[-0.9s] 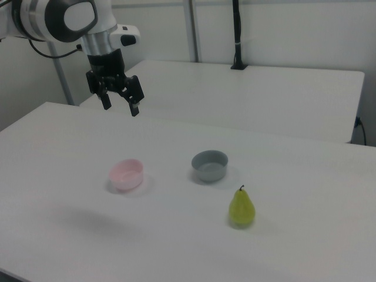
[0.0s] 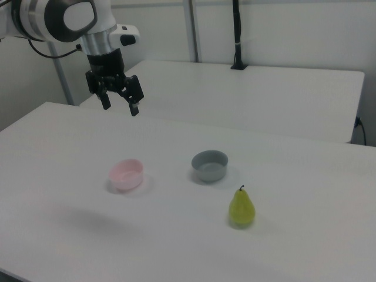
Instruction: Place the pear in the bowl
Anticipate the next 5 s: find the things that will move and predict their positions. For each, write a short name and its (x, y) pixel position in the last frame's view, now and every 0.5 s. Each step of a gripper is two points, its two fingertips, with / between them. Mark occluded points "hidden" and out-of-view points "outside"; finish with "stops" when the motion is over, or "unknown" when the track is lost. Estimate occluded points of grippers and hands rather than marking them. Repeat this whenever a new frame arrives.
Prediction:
green pear: (242, 209) (242, 209) (242, 209) (242, 209) (242, 209) (242, 209) (242, 209) (242, 209) (223, 194) (192, 171) (163, 149)
gripper: (135, 114)/(110, 109) (157, 119)/(126, 118) (213, 139)/(181, 141) (246, 172)/(215, 172) (255, 192)/(224, 191) (256, 200)/(228, 199) (251, 202)/(233, 201) (251, 202)/(233, 201) (247, 199)/(231, 198) (225, 180)/(208, 179) (170, 144)/(155, 143)

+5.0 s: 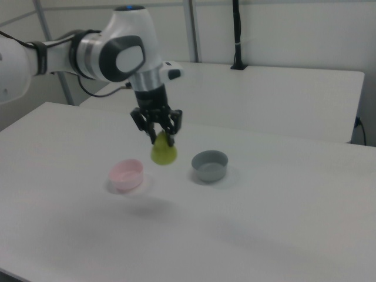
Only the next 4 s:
green pear: (164, 149) (147, 150) (131, 151) (125, 157) (126, 168) stops
gripper: (174, 145)/(158, 144) (134, 132)/(120, 129) (131, 143)/(119, 140) (133, 156)/(121, 153) (132, 165)/(120, 162) (135, 166)/(116, 161) (135, 148)/(113, 143) (139, 120)/(115, 115) (138, 115)/(113, 110)

